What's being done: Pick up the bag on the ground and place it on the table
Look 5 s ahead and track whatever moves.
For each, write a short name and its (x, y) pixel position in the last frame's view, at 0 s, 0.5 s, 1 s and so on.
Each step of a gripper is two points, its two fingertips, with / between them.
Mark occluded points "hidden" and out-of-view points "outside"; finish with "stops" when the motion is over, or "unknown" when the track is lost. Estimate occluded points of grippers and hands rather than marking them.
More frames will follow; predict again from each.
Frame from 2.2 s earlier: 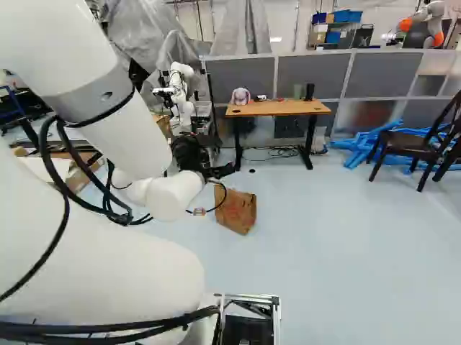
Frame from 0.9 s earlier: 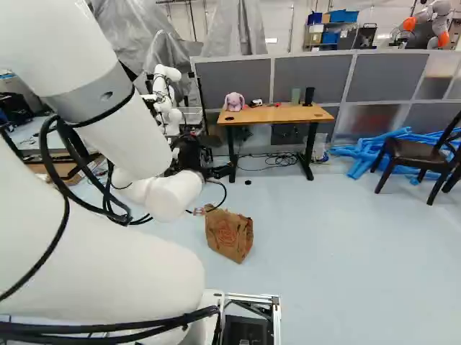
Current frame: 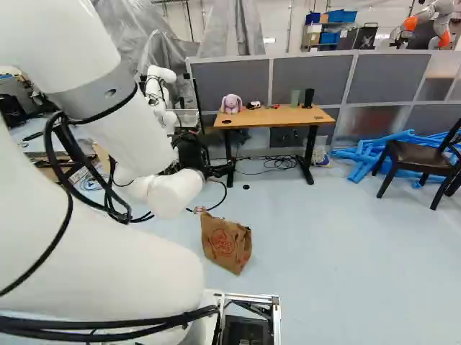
robot's right gripper: (196, 165)/(228, 165) (197, 164)/(227, 164) (196, 164)/(225, 163) (199, 168)/(225, 167) (203, 169)/(228, 168) (207, 174)/(230, 174) (210, 183)/(232, 184) (210, 194)/(232, 197) (210, 203)/(232, 206) (211, 208)/(233, 210) (212, 214)/(233, 212)

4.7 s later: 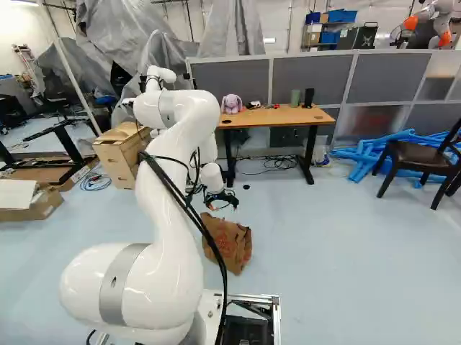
brown paper grocery bag: (226, 243) (226, 243) (226, 243) (226, 243) (226, 243) (227, 244) (227, 245) (229, 245) (231, 242) (231, 238) (231, 234)
robot's right gripper: (211, 210)/(233, 211) (212, 217)/(233, 212) (213, 223)/(233, 214) (215, 229)/(232, 215) (217, 234)/(230, 218) (218, 237)/(231, 221) (219, 241)/(231, 225) (223, 238)/(228, 232) (225, 233)/(226, 233) (225, 230)/(225, 229) (224, 226)/(225, 226)

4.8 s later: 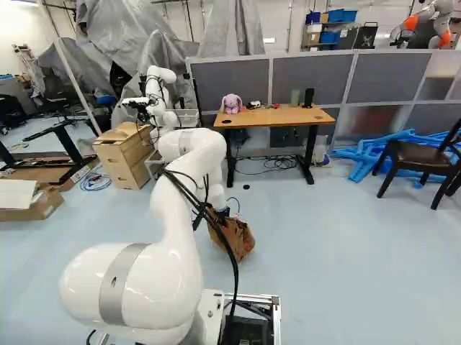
brown paper grocery bag: (231, 235) (231, 231) (230, 228) (230, 224) (229, 221) (228, 217) (228, 213) (227, 208) (226, 204) (225, 201) (224, 198)
robot's right gripper: (224, 228)/(225, 227) (224, 224)/(224, 223) (223, 220)/(224, 220) (223, 216)/(223, 216) (222, 212)/(222, 211) (221, 208)/(222, 207) (221, 203)/(221, 203) (220, 198)/(220, 198) (219, 194)/(220, 193) (218, 191)/(218, 191) (216, 190)/(217, 189)

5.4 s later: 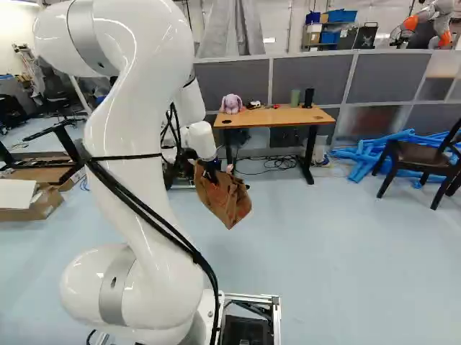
brown paper grocery bag: (223, 195) (220, 190) (218, 186) (215, 182) (211, 179) (211, 173) (216, 160) (217, 150) (214, 141) (211, 135) (208, 128)
robot's right gripper: (215, 187)/(215, 186) (214, 182)/(214, 182) (212, 178)/(212, 178) (207, 175)/(208, 174) (202, 174)/(203, 174) (203, 168)/(204, 167) (208, 155)/(209, 155) (209, 146)/(210, 145) (207, 137)/(208, 137) (204, 131)/(205, 131) (200, 125)/(200, 124)

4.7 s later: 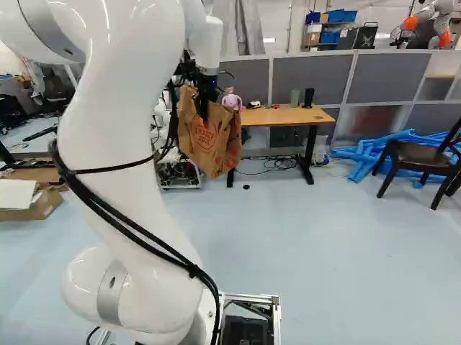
brown paper grocery bag: (210, 133) (207, 125) (205, 124) (207, 124) (207, 124) (207, 124) (207, 124) (207, 124) (212, 129) (220, 134) (220, 135)
robot's right gripper: (202, 129)/(203, 128) (199, 121)/(200, 121) (199, 120)/(199, 119) (199, 120)/(199, 119) (199, 120)/(199, 119) (199, 120)/(199, 119) (199, 120)/(199, 119) (199, 120)/(200, 120) (205, 125)/(206, 124) (211, 128)/(212, 128) (216, 129)/(217, 129)

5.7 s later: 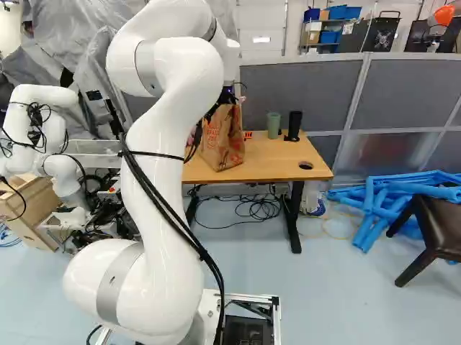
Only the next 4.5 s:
brown paper grocery bag: (221, 135) (221, 135) (220, 135) (220, 135) (220, 135) (220, 135) (221, 132) (223, 127) stops
robot's right gripper: (208, 129)/(225, 123) (206, 123)/(226, 114) (205, 116)/(225, 106) (204, 108)/(224, 98) (202, 101)/(223, 90) stops

